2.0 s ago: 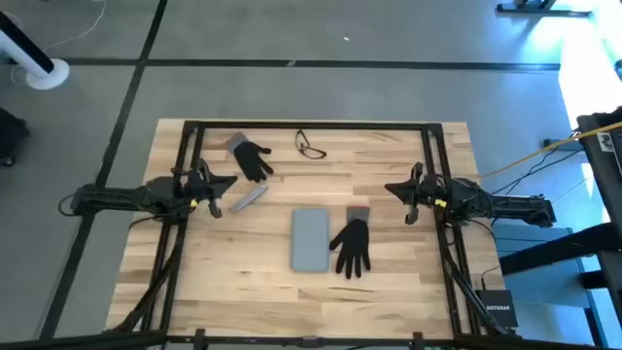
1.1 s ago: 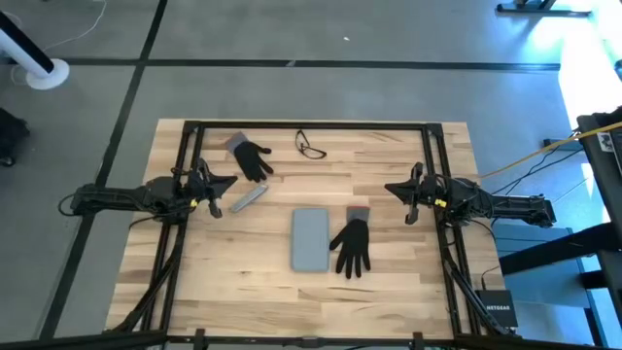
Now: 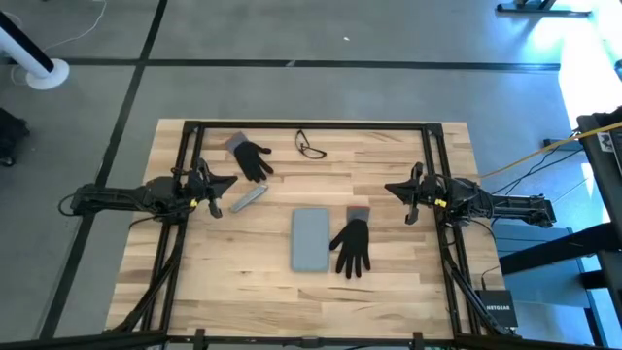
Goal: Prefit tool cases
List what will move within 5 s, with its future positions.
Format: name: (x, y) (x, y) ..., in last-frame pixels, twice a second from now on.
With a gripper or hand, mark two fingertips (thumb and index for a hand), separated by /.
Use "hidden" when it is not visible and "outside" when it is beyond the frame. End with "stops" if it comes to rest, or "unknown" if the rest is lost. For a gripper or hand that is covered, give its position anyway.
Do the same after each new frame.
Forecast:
robot's left gripper: (237, 178)/(237, 178) (237, 178)/(237, 178) (237, 178)/(237, 178) (243, 175)/(243, 175) (269, 191)/(269, 192) (276, 177)/(276, 177) (271, 211)/(271, 211) (277, 232)/(277, 232) (284, 238)/(284, 238) stops
robot's right gripper: (385, 187)/(385, 187) (385, 187)/(385, 187) (385, 187)/(385, 187) (385, 187)/(385, 187) (385, 185)/(385, 185) (398, 163)/(398, 163) (353, 218)/(353, 218) (327, 229)/(327, 229) (329, 230)/(329, 230) (324, 233)/(324, 233) (320, 232)/(320, 232)

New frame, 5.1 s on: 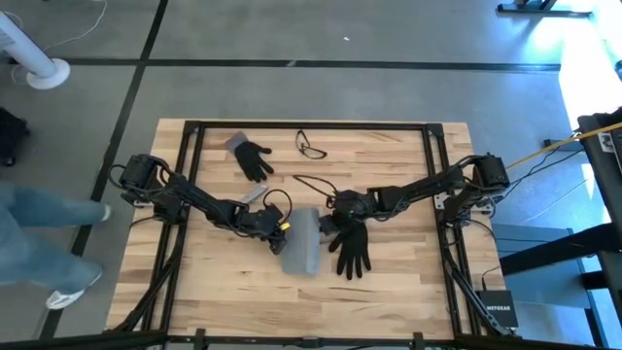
grey rectangular tool case: (300, 240) (299, 237) (299, 237) (300, 237) (305, 237) (312, 238) stops
human hand on the left: outside outside outside (176, 78)/(175, 88) (284, 71)/(280, 81) (402, 37)/(399, 47) (475, 43)/(469, 51) (495, 40)/(488, 46) (567, 19)/(561, 27) (511, 21)/(504, 28) (498, 17)/(491, 23)
human hand on the right: outside outside outside (144, 34)/(153, 32) outside outside outside outside outside (535, 26)/(529, 31) (516, 64)/(519, 68)
robot's left gripper: (285, 234)/(285, 234) (289, 233)/(289, 233) (284, 232)/(284, 232) (279, 235)/(279, 235) (293, 234)/(293, 234) (296, 227)/(296, 227) (288, 226)/(288, 226) (294, 226)/(294, 226) (301, 233)/(301, 233) (299, 232)/(299, 232) (282, 230)/(282, 230)
robot's right gripper: (317, 229)/(317, 229) (310, 222)/(310, 222) (310, 222)/(310, 222) (310, 222)/(310, 222) (309, 222)/(309, 222) (307, 226)/(307, 226) (313, 238)/(313, 238) (318, 245)/(318, 245) (318, 243)/(318, 243) stops

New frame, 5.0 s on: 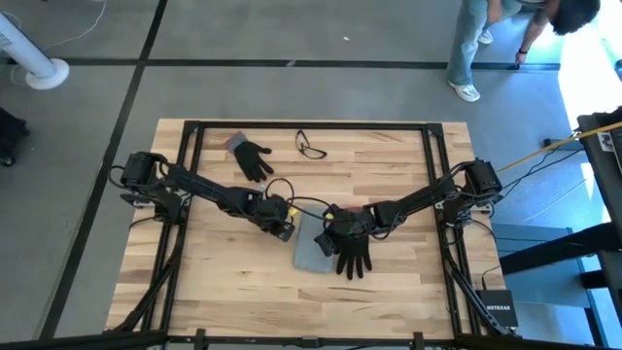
human hand on the left: (498, 17)/(491, 23) (519, 22)/(511, 28) (540, 27)/(531, 33) (591, 8)/(583, 14) (608, 6)/(603, 12) (620, 17)/(616, 23) outside outside outside outside outside
robot's left gripper: (282, 230)/(282, 230) (294, 232)/(295, 234) (293, 222)/(294, 232) (297, 225)/(291, 234) (299, 224)/(292, 232) (300, 221)/(294, 230) (303, 223)/(297, 231) (299, 226)/(292, 234) (304, 227)/(297, 234) (292, 219)/(287, 228) (284, 230)/(284, 230)
robot's right gripper: (316, 239)/(316, 239) (316, 236)/(316, 236) (315, 237)/(315, 237) (316, 241)/(316, 241) (316, 241)/(316, 241) (315, 239)/(315, 239) (315, 239)/(315, 239) (315, 241)/(315, 241) (316, 245)/(316, 245) (329, 236)/(329, 236) (348, 224)/(348, 224)

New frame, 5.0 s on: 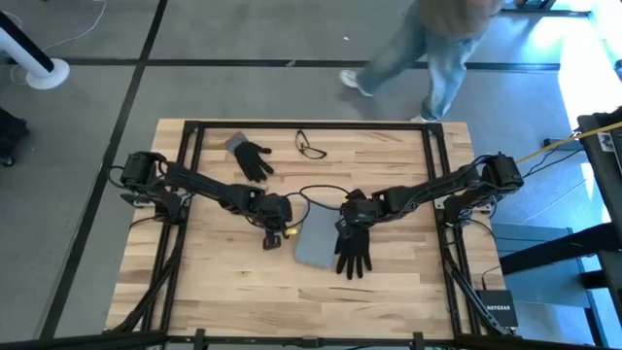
grey rectangular tool case: (318, 236) (314, 236) (317, 235) (316, 235) (316, 235) (315, 236) (315, 236) (314, 236) (311, 233) (308, 231) (306, 231)
robot's left gripper: (284, 230)/(284, 230) (294, 238)/(294, 238) (295, 240)/(295, 240) (288, 232)/(288, 232) (290, 243)/(290, 243) (293, 238)/(293, 238) (291, 236)/(291, 236) (286, 241)/(286, 241) (285, 240)/(285, 240) (287, 230)/(287, 230) (284, 233)/(285, 233)
robot's right gripper: (348, 224)/(348, 224) (338, 229)/(338, 229) (335, 225)/(335, 225) (328, 230)/(328, 230) (325, 231)/(325, 231) (323, 244)/(323, 244) (327, 245)/(327, 245) (327, 247)/(327, 247) (322, 243)/(322, 243) (315, 244)/(315, 244) (315, 244)/(315, 244)

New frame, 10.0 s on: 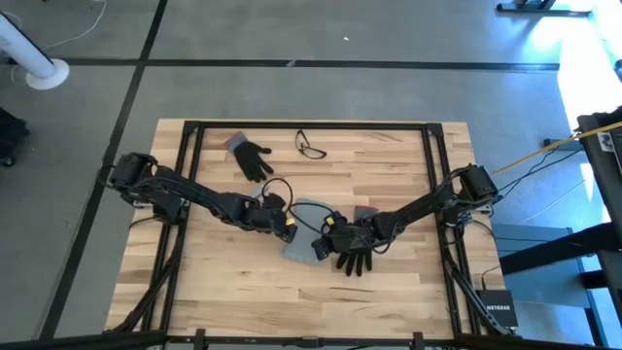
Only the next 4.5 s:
grey rectangular tool case: (307, 231) (308, 231) (311, 231) (311, 231) (311, 231) (315, 231) (315, 231) (315, 236) (315, 240) (315, 242)
robot's left gripper: (286, 223)/(290, 226) (287, 226)/(291, 228) (292, 225)/(292, 225) (288, 227)/(288, 227) (289, 230)/(289, 230) (291, 230)/(291, 230) (293, 229)/(293, 229) (296, 232)/(296, 232) (276, 221)/(276, 221) (285, 231)/(285, 231)
robot's right gripper: (313, 244)/(313, 244) (314, 244)/(314, 244) (313, 244)/(313, 244) (312, 243)/(312, 243) (315, 241)/(315, 241) (308, 230)/(308, 230) (305, 238)/(305, 238) (312, 246)/(312, 246) (310, 254)/(310, 254) (309, 252)/(309, 252)

